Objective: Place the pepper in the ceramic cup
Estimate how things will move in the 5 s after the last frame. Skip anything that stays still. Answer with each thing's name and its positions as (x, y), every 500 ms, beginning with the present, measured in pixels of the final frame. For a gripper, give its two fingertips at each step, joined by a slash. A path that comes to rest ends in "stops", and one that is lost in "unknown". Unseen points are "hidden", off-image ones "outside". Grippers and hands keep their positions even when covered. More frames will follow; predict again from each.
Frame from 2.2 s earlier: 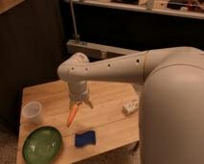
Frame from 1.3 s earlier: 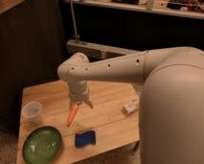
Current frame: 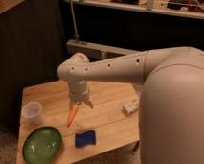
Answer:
robot's right gripper: (72, 108)/(92, 106) (72, 107)/(92, 105) (69, 92)/(88, 93) (68, 93)/(86, 95) (69, 99)/(86, 101) (67, 104)/(84, 106) (67, 108)/(83, 110) (65, 109)/(82, 110) (66, 108)/(81, 110) (68, 108)/(80, 109) (70, 109)/(77, 109)

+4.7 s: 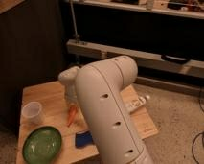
orange carrot-shaped pepper: (73, 114) (73, 113) (68, 104) (56, 89) (41, 82) (33, 89) (28, 95) (26, 99) (28, 102) (31, 101) (34, 100)
robot's right gripper: (68, 109)/(78, 109) (70, 108)/(77, 109) (65, 98)/(72, 98) (54, 84)/(62, 84) (34, 73)/(43, 72) (24, 80)/(33, 78) (21, 86)/(30, 84) (18, 90)/(27, 87) (19, 93)/(28, 91) (24, 94)/(32, 91) (22, 94)/(41, 88)

